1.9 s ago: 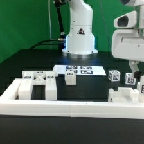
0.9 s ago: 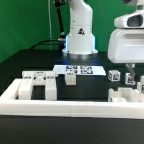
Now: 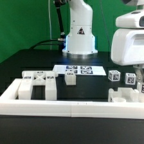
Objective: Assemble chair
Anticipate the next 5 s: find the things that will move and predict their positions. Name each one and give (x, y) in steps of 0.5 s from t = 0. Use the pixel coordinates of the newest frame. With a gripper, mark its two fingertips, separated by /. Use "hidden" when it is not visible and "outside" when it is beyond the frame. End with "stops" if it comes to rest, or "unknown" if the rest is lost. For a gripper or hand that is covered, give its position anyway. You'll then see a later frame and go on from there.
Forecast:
white chair seat: (129, 98) (129, 98) (129, 98) (129, 98) (129, 98) (129, 98) (129, 98) (129, 98) (128, 97) (127, 97) (126, 97)
gripper: (143, 82)/outside (143, 81)/outside (143, 80)/outside outside (138, 79)/outside (138, 80)/outside (140, 82)/outside outside (143, 81)/outside (139, 80)/outside (134, 80)/outside

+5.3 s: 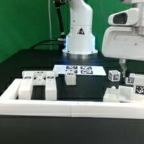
gripper: (130, 77)/outside (123, 67)/outside (123, 66)/outside (114, 66)/(139, 67) (107, 71)/(129, 71) (72, 71)/(94, 71) (73, 72)/(95, 71) (64, 74)/(85, 74) (66, 74)/(87, 74) (66, 73)/(86, 73) (59, 76)/(79, 75)

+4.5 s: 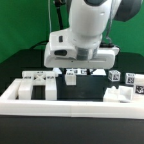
white chair leg: (70, 77) (70, 77) (70, 77) (70, 77) (70, 77) (70, 77) (72, 74) (75, 69) (78, 66) (80, 64) (87, 64)
gripper: (66, 73)/(86, 73) (59, 76)/(79, 75) (59, 77)/(79, 76) (60, 76)/(80, 75) (61, 77)/(81, 76) (67, 78)/(76, 78) (67, 76)/(76, 75) (71, 66)/(80, 66) (70, 67)/(80, 67) (78, 55)/(89, 55) (76, 57)/(87, 58)

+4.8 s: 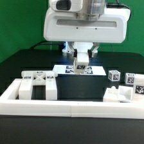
white chair leg: (81, 63) (97, 65) (110, 67) (114, 68) (119, 69) (116, 70) (113, 71) (111, 74) (112, 76) (114, 78) (114, 81)
gripper: (77, 57)/(87, 57) (87, 56)/(99, 56) (105, 59)/(116, 59) (109, 57)/(121, 57) (116, 57)/(128, 58) (110, 59)/(122, 59) (107, 59)/(119, 60) (106, 61)/(118, 61) (107, 64)/(119, 64) (110, 66)/(121, 67) (109, 70)/(121, 71)

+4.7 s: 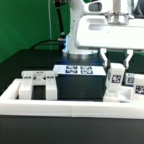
white chair leg: (115, 79) (114, 82) (113, 85) (112, 86) stops
gripper: (110, 68)/(122, 69) (109, 71)/(121, 71) (108, 74)/(119, 74) (104, 74)/(123, 75) (99, 73)/(125, 75) (98, 64)/(124, 67) (98, 68)/(124, 69) (100, 72)/(126, 71) (99, 75)/(125, 75) (104, 75)/(120, 75) (106, 75)/(119, 76)

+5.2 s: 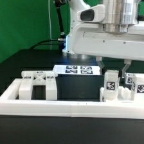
white chair seat: (123, 97) (123, 97) (124, 97) (124, 97) (125, 97) (125, 97) (125, 97) (124, 97) (126, 97) (128, 98) (129, 98)
white chair leg: (140, 88) (140, 88) (141, 88) (141, 88) (142, 88) (142, 88) (142, 88) (141, 88) (142, 88) (143, 89) (143, 89)
white chair leg: (111, 86) (113, 86) (116, 86) (116, 86) (116, 86) (116, 86) (116, 86) (116, 86) (115, 87) (117, 87) (119, 87)
gripper: (107, 75)/(119, 76) (110, 75)/(120, 78) (114, 75)/(122, 79) (108, 74)/(128, 80) (106, 75)/(132, 79) (104, 76)/(132, 78) (105, 78)/(127, 77) (110, 78)/(122, 77) (110, 77)/(122, 78) (113, 77)/(124, 80) (116, 77)/(125, 80)

